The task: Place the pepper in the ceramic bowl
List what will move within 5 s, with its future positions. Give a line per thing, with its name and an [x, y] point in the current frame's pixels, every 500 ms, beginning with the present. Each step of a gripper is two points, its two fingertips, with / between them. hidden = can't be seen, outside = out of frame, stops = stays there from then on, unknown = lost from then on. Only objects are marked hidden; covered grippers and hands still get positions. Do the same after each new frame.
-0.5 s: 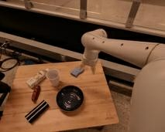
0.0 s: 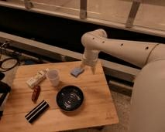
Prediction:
robot gripper: [81, 69]/[94, 74] [81, 69]/[93, 74] [80, 69]/[92, 74] [80, 69]/[92, 74] [79, 70]/[91, 74] [79, 70]/[91, 74] [78, 70]/[90, 74] [78, 70]/[89, 74] [77, 70]/[89, 74] [77, 70]/[88, 74] [71, 72]/[83, 75]

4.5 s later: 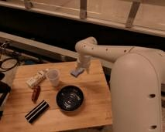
robot gripper: [77, 70]/[88, 74] [71, 72]/[83, 75] [66, 74]/[79, 76] [61, 76]/[74, 76] [56, 78]/[69, 77] [51, 79]/[64, 78] [46, 81]/[59, 79] [41, 83]/[55, 80] [36, 85]/[50, 81] [31, 87]/[45, 82] [26, 88]/[40, 83]

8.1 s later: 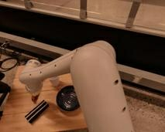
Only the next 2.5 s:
robot gripper: [29, 93]/[36, 99] [28, 93]/[36, 95] [26, 93]/[37, 90] [27, 93]/[38, 87] [31, 93]/[39, 89] [23, 95]/[39, 87]

